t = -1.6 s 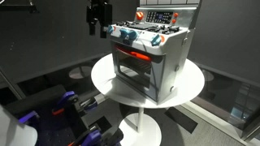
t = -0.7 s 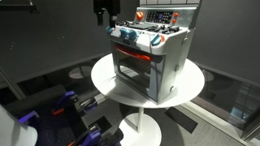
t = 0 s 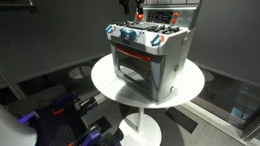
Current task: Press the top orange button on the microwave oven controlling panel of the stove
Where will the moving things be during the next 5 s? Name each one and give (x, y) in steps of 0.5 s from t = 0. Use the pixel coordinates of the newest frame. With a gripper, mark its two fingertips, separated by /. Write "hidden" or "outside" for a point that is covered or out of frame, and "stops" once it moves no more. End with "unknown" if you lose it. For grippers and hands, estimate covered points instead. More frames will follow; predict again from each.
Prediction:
black two-finger gripper: (127, 15)/(141, 15) (144, 14)/(158, 14) (161, 14)/(176, 13) (172, 16)/(187, 14) (174, 17)/(188, 15) (174, 18)/(189, 16) (174, 18)/(189, 17) (174, 18)/(188, 17) (173, 17)/(187, 16) (172, 16)/(186, 15) (172, 15)/(185, 14)

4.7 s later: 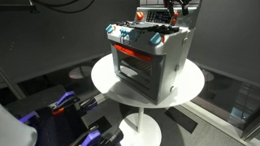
black two-finger gripper: (172, 16)/(185, 15) (172, 15)/(185, 14) (172, 14)/(186, 12) (172, 13)/(186, 12) (174, 15)/(188, 12) (174, 16)/(188, 13) (174, 16)/(188, 13) (175, 16)/(189, 13) (174, 16)/(188, 14) (166, 15)/(179, 13) (152, 10)/(164, 9)

